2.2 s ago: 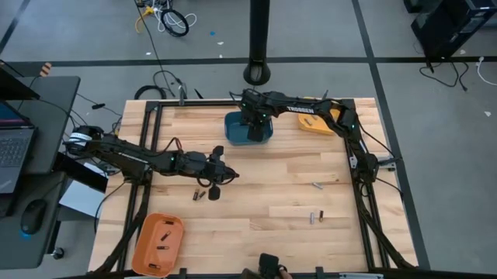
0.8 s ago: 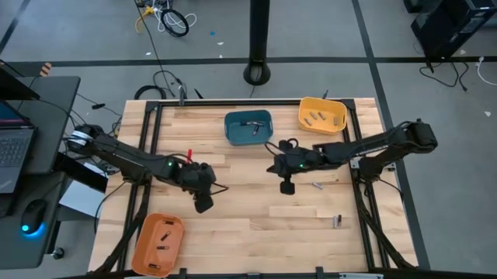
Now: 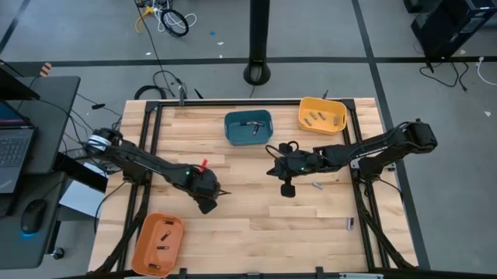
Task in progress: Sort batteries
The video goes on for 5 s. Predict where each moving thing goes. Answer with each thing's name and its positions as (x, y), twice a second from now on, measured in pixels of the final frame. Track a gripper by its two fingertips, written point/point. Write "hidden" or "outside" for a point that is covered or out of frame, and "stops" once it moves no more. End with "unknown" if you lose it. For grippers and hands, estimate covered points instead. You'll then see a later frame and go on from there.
black and copper battery: hidden hidden (193, 195) (196, 195) (198, 195) (201, 195) (202, 195) (205, 195) (209, 196) (214, 197) (219, 197)
robot's left gripper: (203, 192)/(205, 196) (203, 192)/(205, 196) (207, 195)/(208, 196) (213, 197)/(213, 199) (184, 233)/(184, 234) (167, 248)/(168, 249) (168, 241)/(168, 242) (170, 243)/(170, 247) (177, 239)/(178, 244) (202, 223)/(202, 223) (227, 203)/(227, 203)
robot's right gripper: (268, 174)/(268, 174) (267, 174)/(267, 174) (268, 174)/(268, 174) (269, 174)/(269, 174) (269, 174)/(269, 174) (269, 174)/(269, 173) (268, 172)/(268, 172) (268, 172)/(268, 172) (269, 173)/(269, 173) (289, 184)/(289, 184) (315, 202)/(315, 201)

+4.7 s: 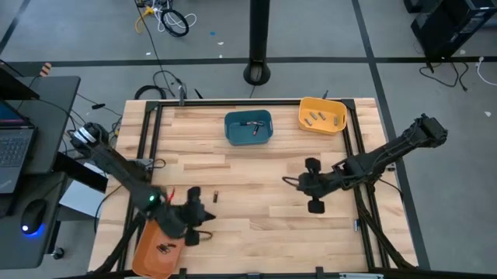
black and copper battery: (215, 197) (221, 197) (227, 198) (233, 199) (240, 199) (248, 200) (256, 201) (265, 202) (274, 202) (283, 203) (293, 204)
robot's left gripper: (215, 217)/(215, 217) (230, 196)/(230, 196) (233, 184)/(233, 185) (234, 183)/(234, 183) (234, 183)/(234, 183) (233, 183)/(233, 184) (234, 181)/(234, 181) stops
robot's right gripper: (297, 190)/(297, 189) (330, 212)/(330, 212) (356, 228)/(356, 227) (358, 227)/(358, 227) (352, 226)/(352, 225) (359, 225)/(359, 225) (342, 225)/(342, 225) (323, 228)/(324, 228) (312, 229)/(320, 226) (313, 223)/(321, 220) (315, 223)/(319, 221)

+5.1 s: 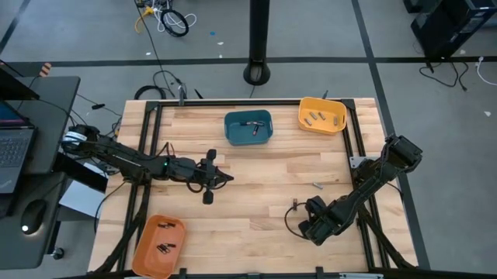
black and copper battery: (295, 205) hidden hidden (326, 208) (336, 209) (346, 211) (354, 212) stops
robot's right gripper: (315, 223)/(319, 221) (313, 220)/(315, 219) (301, 202)/(303, 200) (286, 170)/(287, 168) (292, 136)/(293, 135) (303, 117)/(305, 116) (316, 115)/(317, 115) (317, 120)/(318, 119) (316, 121)/(319, 120) (317, 122)/(321, 120) (318, 116)/(318, 116)

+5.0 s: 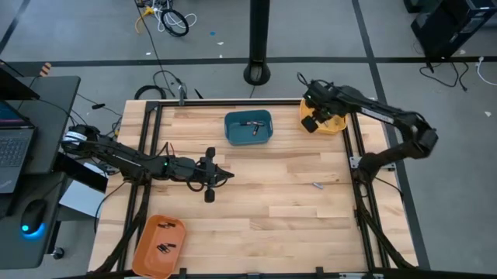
black and copper battery: (356, 212) (356, 212) (356, 212) hidden hidden hidden hidden (311, 209) (295, 207) (283, 206) (275, 205)
robot's right gripper: (318, 116)/(318, 116) (321, 154)/(321, 154) (343, 199)/(343, 198) (353, 206)/(353, 205) (357, 206)/(357, 206) (346, 206)/(346, 206) (338, 209)/(338, 209) (344, 222)/(345, 220) (361, 225)/(361, 224) (347, 223)/(347, 222) (338, 230)/(339, 228)

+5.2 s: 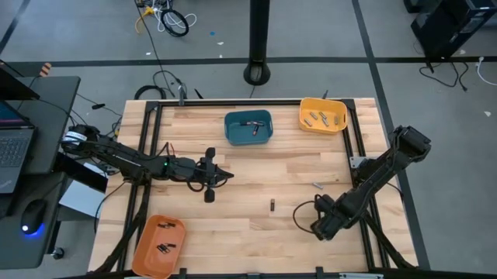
thin black and copper battery: hidden hidden (301, 226) (292, 226) (287, 226) (285, 226) (287, 226) (290, 226) (294, 226) hidden hidden
robot's left gripper: (234, 176)/(234, 176) (234, 176)/(234, 176) (234, 178)/(234, 178) (243, 192)/(243, 192) (253, 205)/(253, 205) (259, 205)/(258, 206) (270, 203)/(264, 206) (270, 204)/(263, 206) (273, 205)/(267, 207) (267, 204)/(263, 206) (260, 198)/(259, 199)
robot's right gripper: (330, 227)/(334, 224) (321, 226)/(327, 222) (313, 226)/(316, 222) (298, 221)/(298, 221) (311, 215)/(311, 215) (309, 213)/(310, 212) (309, 213)/(310, 212) (310, 212)/(310, 212) (309, 213)/(309, 213) (308, 214)/(309, 214) (312, 225)/(312, 225)

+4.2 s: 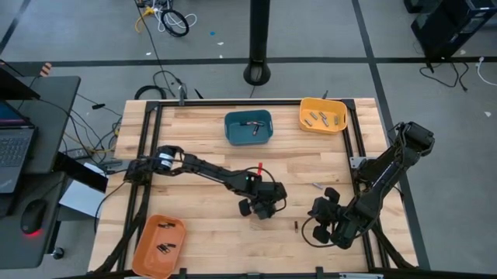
robot's left gripper: (271, 205)/(266, 207) (264, 204)/(262, 205) (261, 187)/(259, 188) (256, 151)/(255, 153) (244, 126)/(244, 128) (240, 128)/(240, 131) (241, 130)/(241, 134) (256, 132)/(256, 132) (244, 163)/(244, 163) (241, 169)/(241, 169) (240, 169)/(240, 169)
robot's right gripper: (309, 214)/(309, 213) (309, 215)/(309, 215) (309, 232)/(309, 232) (310, 233)/(310, 232) (309, 232)/(309, 231) (308, 231)/(308, 231) (308, 231)/(308, 231) (308, 231)/(308, 231) (312, 238)/(312, 235) (310, 225)/(309, 220) (311, 227)/(309, 219)

